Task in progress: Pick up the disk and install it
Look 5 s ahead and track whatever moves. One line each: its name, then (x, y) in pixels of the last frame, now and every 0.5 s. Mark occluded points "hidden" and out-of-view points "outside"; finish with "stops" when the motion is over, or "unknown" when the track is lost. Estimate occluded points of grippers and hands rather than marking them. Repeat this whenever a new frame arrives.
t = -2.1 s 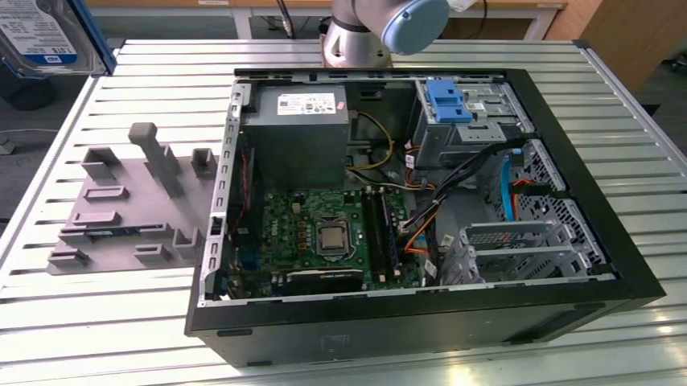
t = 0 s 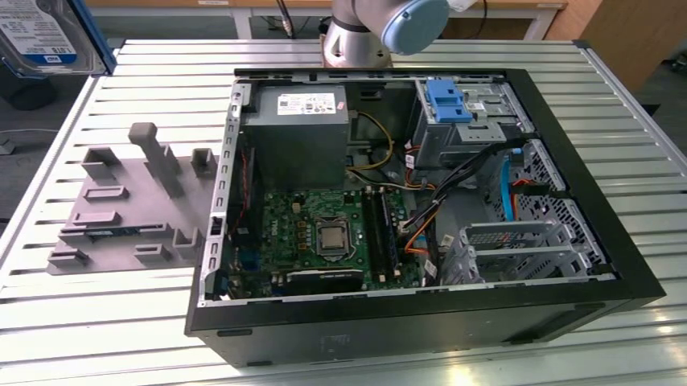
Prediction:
hard disk in blue caddy: (46, 31) (49, 31) (52, 31) (54, 31) (57, 31) (60, 31) (64, 31) (67, 31) (69, 31) stops

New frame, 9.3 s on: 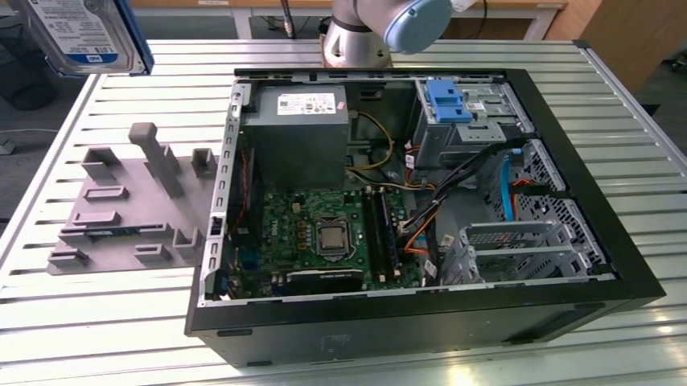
hard disk in blue caddy: (85, 31) (87, 31) (88, 31) (90, 31) (92, 31) (94, 31) (97, 31) (101, 31) (105, 31) (109, 31) (113, 31)

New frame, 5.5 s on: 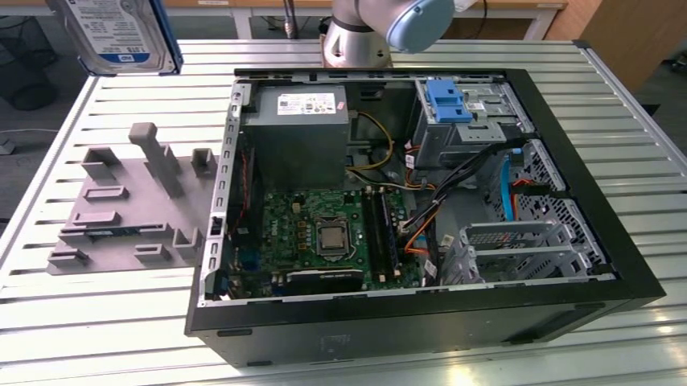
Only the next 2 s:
hard disk in blue caddy: (117, 31) (125, 31) (133, 31) (138, 31) (141, 31)

